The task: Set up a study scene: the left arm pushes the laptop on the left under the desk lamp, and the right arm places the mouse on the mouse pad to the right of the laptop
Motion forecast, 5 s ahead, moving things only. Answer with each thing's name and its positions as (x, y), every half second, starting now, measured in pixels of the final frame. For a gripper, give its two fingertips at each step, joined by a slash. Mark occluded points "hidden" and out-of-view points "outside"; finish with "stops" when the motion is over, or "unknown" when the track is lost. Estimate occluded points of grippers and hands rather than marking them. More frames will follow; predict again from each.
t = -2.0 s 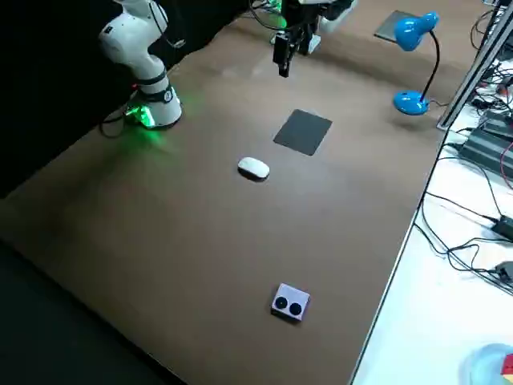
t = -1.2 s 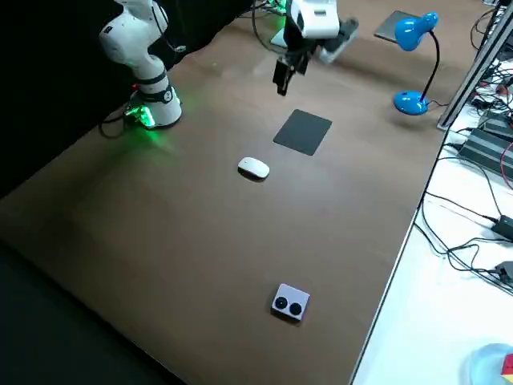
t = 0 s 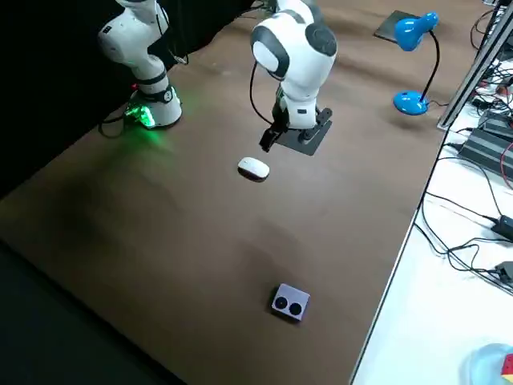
white computer mouse: (253, 168) (253, 168) (253, 168) (253, 168) (253, 168) (253, 168) (253, 168) (253, 168) (263, 158) (278, 141) (293, 125)
silver laptop: (403, 28) (403, 28) (403, 28) (403, 28) (403, 28) (403, 30) (402, 33) (402, 36) (400, 41) (398, 46) (396, 52)
left gripper: (265, 151)/(280, 133) (257, 162)/(270, 145) (249, 171)/(261, 156) (246, 175)/(259, 160) (246, 177)/(258, 161) (246, 177)/(258, 162) (247, 176)/(257, 163) (248, 176)/(256, 164) (259, 165)/(266, 154) (274, 149)/(281, 137) (290, 133)/(296, 121)
right gripper: outside outside (410, 1)/(427, 5) (408, 6)/(425, 10) (406, 10)/(423, 14) (405, 13)/(422, 17) (404, 16)/(422, 20) (403, 18)/(421, 23) (402, 23)/(420, 28) (400, 28)/(419, 33) (398, 33)/(417, 39)

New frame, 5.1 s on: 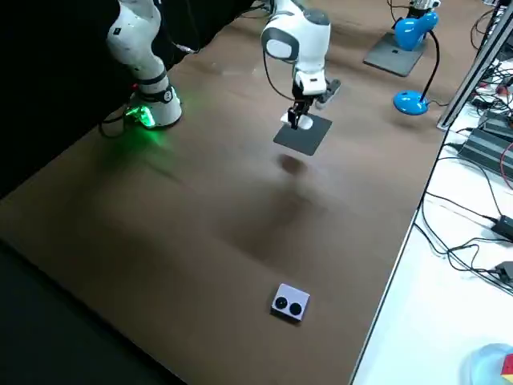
white computer mouse: (297, 120) (300, 123) (304, 125) (305, 127) stops
silver laptop: (395, 54) (389, 60) (383, 67) (375, 74) (365, 82) (356, 88) (350, 93) stops
left gripper: (294, 128)/(301, 116) (298, 130)/(304, 118) (301, 132)/(307, 120) (302, 134)/(309, 122) (302, 135)/(309, 123) (302, 136)/(310, 123) (301, 136)/(311, 122) (304, 133)/(314, 118) (307, 119)/(320, 104) (309, 100)/(326, 85) (312, 80)/(333, 66)
right gripper: (398, 34)/(417, 40) (392, 40)/(411, 46) (386, 46)/(405, 52) (377, 52)/(397, 59) (367, 60)/(386, 66) (358, 65)/(378, 71) (352, 68)/(372, 74) (354, 68)/(373, 74) (366, 53)/(382, 59) (382, 30)/(397, 37) (399, 6)/(411, 14)

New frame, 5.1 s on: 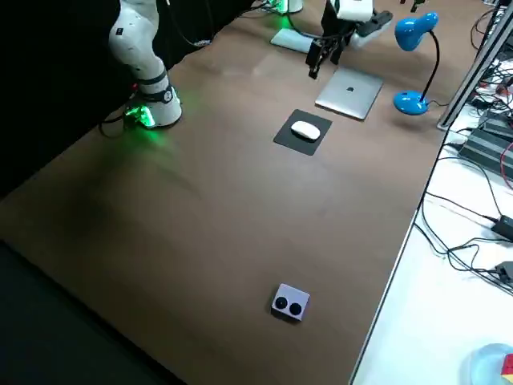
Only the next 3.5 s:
left gripper: (313, 78)/(334, 63) (303, 92)/(326, 73) (301, 91)/(322, 71) (301, 88)/(319, 67) (296, 84)/(315, 63) (292, 80)/(311, 60) stops

